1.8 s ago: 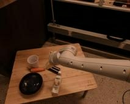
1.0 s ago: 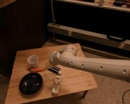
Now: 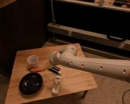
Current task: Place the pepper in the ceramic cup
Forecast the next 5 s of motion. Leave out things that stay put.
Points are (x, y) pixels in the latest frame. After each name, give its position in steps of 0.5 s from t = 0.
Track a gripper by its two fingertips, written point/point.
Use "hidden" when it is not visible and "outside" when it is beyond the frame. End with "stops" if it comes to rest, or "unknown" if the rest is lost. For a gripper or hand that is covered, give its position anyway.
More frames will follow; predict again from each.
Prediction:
robot's right gripper: (49, 53)/(45, 68) (49, 53)/(45, 68) (52, 52)/(48, 66) (46, 59)/(44, 67) (42, 62)/(41, 71) (42, 60)/(40, 73) (41, 60)/(40, 72) (42, 61)/(40, 72) (42, 62)/(41, 71) (42, 61)/(40, 70) (40, 63)/(39, 72)

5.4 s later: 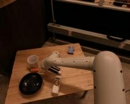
orange pepper: (37, 70) (37, 70) (37, 70) (37, 70) (37, 70) (37, 70) (36, 71) (36, 68) (37, 64) (36, 57) (37, 54)
robot's right gripper: (40, 65)/(39, 74) (39, 65)/(39, 74) (40, 65)/(39, 74) (40, 66)/(39, 74) (40, 67)/(39, 74) (40, 70)/(40, 71) (40, 70)/(40, 71) (42, 69)/(42, 70) (41, 62)/(41, 63) (43, 57)/(43, 58) (42, 55)/(42, 56)

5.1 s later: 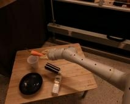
orange pepper: (37, 53) (33, 53) (30, 54) (34, 55) (35, 55) (34, 56) (34, 56) (34, 57) stops
robot's right gripper: (41, 55)/(41, 55) (36, 54)/(36, 55) (37, 54)/(37, 55) (39, 55)/(39, 56) (40, 55)/(40, 56) (39, 55)/(39, 56) (38, 56)/(38, 57) stops

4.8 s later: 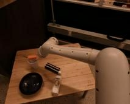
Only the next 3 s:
robot's right gripper: (38, 57)/(38, 57) (38, 57)/(38, 57) (38, 57)/(38, 57) (38, 57)/(38, 57) (38, 57)/(38, 58) (38, 55)/(38, 60) (38, 55)/(38, 61)

